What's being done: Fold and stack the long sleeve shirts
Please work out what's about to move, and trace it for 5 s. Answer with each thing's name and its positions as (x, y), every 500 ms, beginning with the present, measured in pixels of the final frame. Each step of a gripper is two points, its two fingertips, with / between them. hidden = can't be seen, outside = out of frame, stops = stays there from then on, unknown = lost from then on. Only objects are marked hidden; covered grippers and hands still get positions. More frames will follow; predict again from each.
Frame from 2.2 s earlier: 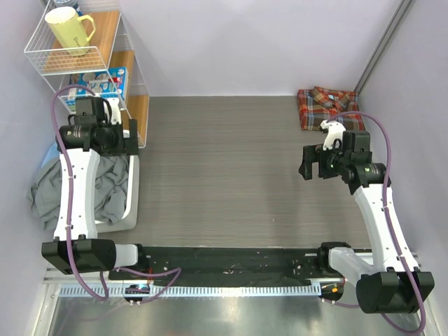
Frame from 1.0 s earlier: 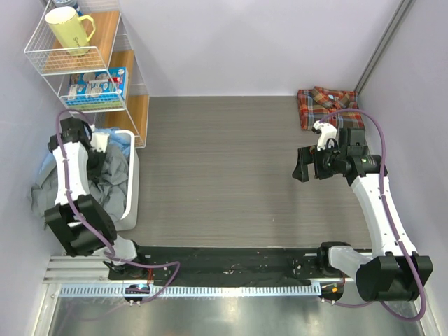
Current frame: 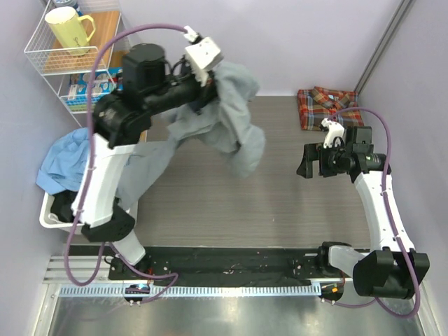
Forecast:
grey long sleeve shirt: (196, 129) (252, 84) (243, 180) (242, 190) (241, 190) (240, 165) (253, 168) (258, 176) (251, 189) stops
robot's left gripper: (223, 87)/(224, 88) (238, 41)/(238, 41) (220, 154)/(234, 175) (186, 174)/(200, 188) (190, 171)/(198, 178) (188, 131)/(188, 131) (201, 143)/(202, 144) (195, 156)/(211, 160) (199, 159)/(213, 158) (215, 154)/(227, 153) (225, 150)/(225, 150)
robot's right gripper: (298, 171)/(320, 168) (301, 169)/(323, 168) (302, 169)/(324, 167) (274, 183)/(292, 178) (265, 195)/(274, 191) (278, 149)/(278, 149) (285, 186)/(285, 186) (261, 210)/(261, 209) (238, 190)/(246, 178) (276, 176)/(285, 174) (265, 153)/(274, 152)

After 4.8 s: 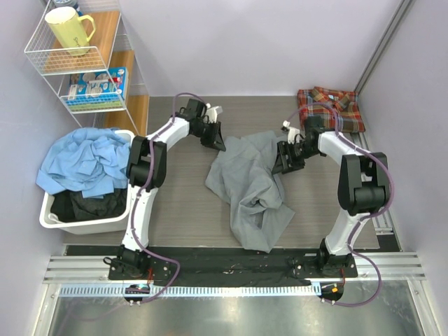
grey long sleeve shirt: (251, 188) (251, 188) (251, 188) (269, 197) (280, 200) (283, 200) (282, 200) (272, 188) (270, 178) (272, 175) (275, 180)
robot's left gripper: (224, 149)/(226, 149) (224, 149)/(224, 149) (223, 147)/(223, 147) (248, 207)/(248, 212) (240, 145)/(249, 153) (257, 142)/(272, 148) (273, 153)/(276, 154) (211, 127)/(211, 127) (247, 100)/(247, 100) (253, 96)/(253, 97) (253, 98)/(253, 98)
robot's right gripper: (273, 172)/(282, 172) (250, 151)/(260, 149) (251, 155)/(251, 155) (286, 180)/(286, 180) (311, 202)/(312, 202) (314, 200)/(314, 200) (314, 197)/(314, 197) (298, 184)/(299, 184) (287, 158)/(299, 152) (279, 146)/(291, 136) (282, 139)/(282, 139)

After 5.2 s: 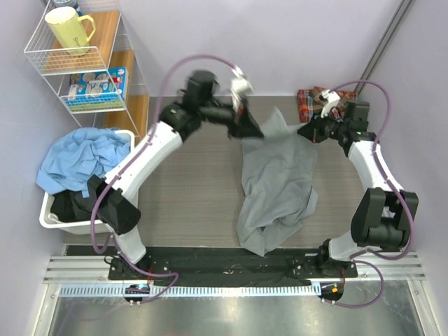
grey long sleeve shirt: (277, 182) (286, 183) (292, 187) (290, 191) (276, 187) (279, 184) (285, 180) (285, 149) (289, 150) (287, 161) (287, 162)
robot's left gripper: (266, 137)/(267, 138) (230, 144)/(234, 154) (260, 134)/(263, 148) (227, 163)/(227, 165) (189, 158)/(191, 162) (213, 183)/(215, 190) (227, 192)/(227, 194) (212, 129)/(212, 129) (234, 191)/(234, 191) (214, 169)/(218, 174) (221, 174)/(226, 184)
robot's right gripper: (299, 131)/(299, 131) (316, 134)/(316, 134) (334, 141)/(334, 141) (339, 155)/(339, 155) (323, 160)/(323, 160) (324, 144)/(324, 144) (324, 137)/(325, 137) (352, 107)/(353, 107) (349, 113)/(349, 113) (343, 121)/(343, 121) (342, 122)/(342, 122)

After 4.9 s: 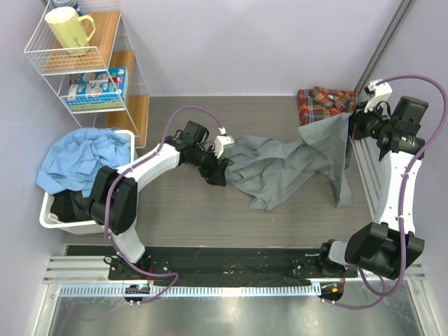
grey long sleeve shirt: (287, 162) (288, 162) (287, 161) (282, 143) (272, 98) (266, 131) (259, 165) (253, 188) stops
robot's left gripper: (221, 175)/(226, 184) (224, 168)/(228, 178) (225, 181)/(226, 182) (210, 113)/(210, 113) (169, 70)/(169, 70) (99, 62)/(99, 62) (175, 105)/(175, 105) (186, 122)/(190, 126) (180, 144)/(192, 154) (183, 164)/(196, 174) (183, 166)/(195, 175)
robot's right gripper: (342, 122)/(342, 122) (341, 123)/(341, 123) (340, 124)/(340, 124) (353, 96)/(353, 96) (388, 37)/(388, 37) outside (343, 77)/(343, 77) (287, 118)/(304, 109) (342, 129)/(366, 124) (336, 165)/(355, 167) (338, 170)/(338, 170)

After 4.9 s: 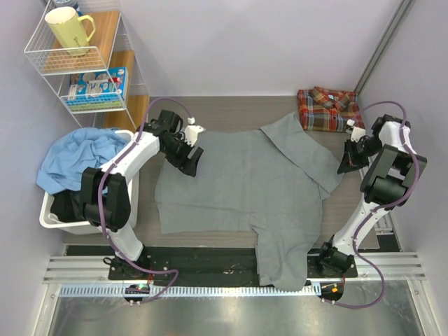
grey long sleeve shirt: (253, 189) (249, 188) (249, 188) (249, 188) (249, 188) (249, 190) (249, 190) (251, 176) (251, 171) stops
robot's left gripper: (183, 166)/(196, 175) (180, 158)/(193, 166) (176, 158)/(189, 165) (174, 176)/(184, 183) (174, 198)/(181, 204) (176, 207)/(182, 214) (177, 201)/(184, 211) (177, 188)/(185, 195) (175, 190)/(183, 201) (174, 200)/(181, 212) (175, 203)/(180, 214)
robot's right gripper: (339, 172)/(339, 172) (261, 104)/(261, 104) (279, 120)/(294, 115) (302, 182)/(313, 176) (309, 185)/(319, 178) (309, 180)/(320, 173) (310, 184)/(319, 177) (307, 160)/(318, 152) (312, 196)/(319, 182) (307, 228)/(306, 216) (307, 220)/(307, 220)

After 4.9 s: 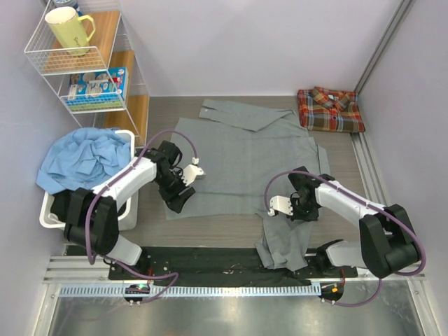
robot's left gripper: (175, 201)/(181, 212) (170, 211)/(173, 223) (168, 217)/(169, 221) (167, 219)/(167, 219) (168, 195)/(168, 195) (172, 182)/(172, 182) (170, 176)/(172, 179) (167, 178)/(173, 185) (164, 192)/(169, 199) (183, 175)/(192, 191) (184, 182)/(192, 197)
robot's right gripper: (307, 220)/(307, 220) (306, 217)/(306, 217) (308, 218)/(308, 218) (311, 217)/(311, 217) (314, 192)/(314, 192) (305, 181)/(305, 181) (304, 183)/(307, 177) (305, 189)/(311, 183) (306, 196)/(313, 190) (299, 197)/(305, 179) (289, 239)/(280, 219)

